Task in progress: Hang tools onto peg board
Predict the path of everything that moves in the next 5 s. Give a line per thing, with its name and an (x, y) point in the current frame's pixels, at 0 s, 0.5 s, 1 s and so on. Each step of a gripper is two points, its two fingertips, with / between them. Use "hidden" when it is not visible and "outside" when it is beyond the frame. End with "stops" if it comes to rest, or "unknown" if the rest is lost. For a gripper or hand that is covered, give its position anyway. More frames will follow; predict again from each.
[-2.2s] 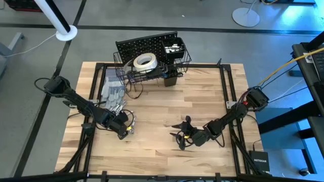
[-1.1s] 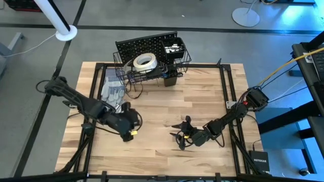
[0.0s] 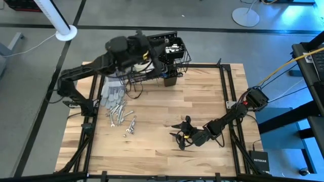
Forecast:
silver socket: (167, 40) (173, 40) hidden hidden hidden hidden hidden hidden hidden hidden hidden
small silver socket: (125, 135) (125, 135) (125, 135) (125, 135) hidden hidden hidden hidden hidden hidden (143, 132)
robot's left gripper: (167, 40)/(168, 42) (172, 37)/(175, 41) (157, 49)/(160, 56) (131, 102)/(131, 109) (125, 125)/(125, 130) (125, 130)/(126, 136) (125, 133)/(125, 138) (125, 133)/(125, 138) (125, 133)/(125, 136) (126, 136)/(126, 136) (142, 131)/(142, 131)

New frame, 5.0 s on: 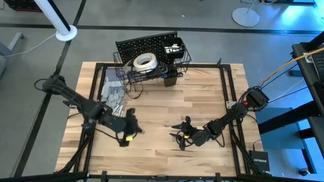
small silver socket: (143, 132) (157, 93) (165, 64) (171, 41) hidden hidden hidden hidden hidden hidden hidden
robot's left gripper: (142, 131)/(142, 131) (154, 87)/(154, 87) (161, 46)/(161, 46) (168, 39)/(170, 41) (154, 53)/(157, 60) (134, 96)/(135, 102) (132, 118)/(134, 123) (132, 129)/(134, 134) (132, 130)/(134, 135) (133, 129)/(134, 134) (133, 129)/(135, 132)

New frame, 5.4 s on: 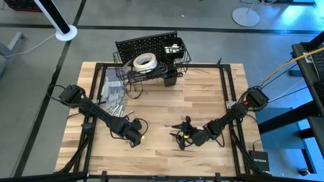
silver socket: hidden hidden (164, 71) (167, 40) hidden hidden hidden hidden hidden hidden hidden
robot's left gripper: (135, 131)/(135, 133) (152, 117)/(152, 119) (165, 68)/(166, 71) (168, 38)/(169, 41) (170, 37)/(173, 42) (153, 57)/(155, 65) (126, 100)/(127, 106) (130, 121)/(131, 126) (132, 126)/(132, 130) stops

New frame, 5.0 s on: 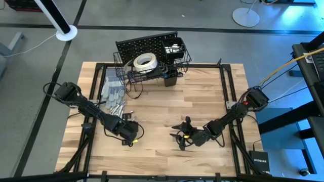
silver socket: hidden hidden hidden hidden (153, 114) (157, 76) (165, 44) (171, 38) hidden hidden hidden
robot's left gripper: (133, 127)/(133, 131) (133, 127)/(134, 131) (134, 127)/(137, 131) (135, 127)/(136, 128) (146, 126)/(146, 128) (159, 71)/(160, 74) (166, 38)/(168, 40) (167, 39)/(171, 44) (144, 66)/(147, 73) (128, 112)/(130, 116) (130, 128)/(131, 131)
robot's right gripper: (170, 134)/(172, 128) (170, 134)/(172, 128) (170, 134)/(172, 128) (170, 134)/(172, 128) (170, 134)/(172, 127) (170, 134)/(172, 127) (170, 134)/(172, 127) (170, 134)/(172, 128) (170, 135)/(171, 129) (168, 134)/(170, 128) (154, 133)/(154, 126)

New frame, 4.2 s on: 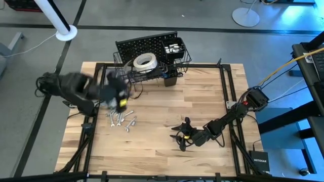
silver socket: (134, 123) (134, 123) (134, 123) (134, 123) (134, 123) (134, 124) (135, 124) (147, 97) (158, 70) hidden hidden
robot's left gripper: (132, 87)/(134, 92) (132, 123)/(133, 127) (127, 132)/(128, 135) stops
robot's right gripper: (170, 135)/(171, 129) (165, 133)/(166, 127) (146, 131)/(146, 124) (135, 126)/(133, 120) (135, 126)/(133, 121) (134, 126)/(133, 123) (135, 125)/(134, 123) (144, 107)/(144, 105) (170, 50)/(172, 48) (172, 42)/(177, 37) (161, 100)/(162, 89)

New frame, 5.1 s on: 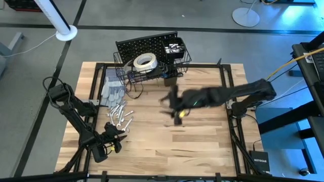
silver wrench: (128, 124) (128, 124) (129, 124) hidden hidden hidden hidden hidden hidden (141, 108) (141, 107)
robot's left gripper: (125, 132)/(127, 136) (126, 129)/(129, 132) (127, 128)/(132, 130) (123, 125)/(127, 129) (127, 125)/(131, 129) (124, 127)/(128, 131) (124, 129)/(124, 130) (132, 127)/(132, 127) (135, 114)/(135, 115) (141, 109)/(141, 110) (142, 109)/(142, 110)
robot's right gripper: (159, 111)/(159, 101) (153, 132)/(152, 124) (155, 130)/(155, 122) (155, 130)/(155, 122) (155, 130)/(155, 122) (155, 130)/(155, 122) (155, 130)/(155, 122) (155, 130)/(155, 122) (145, 120)/(147, 112) (139, 116)/(141, 108) (138, 111)/(140, 104)

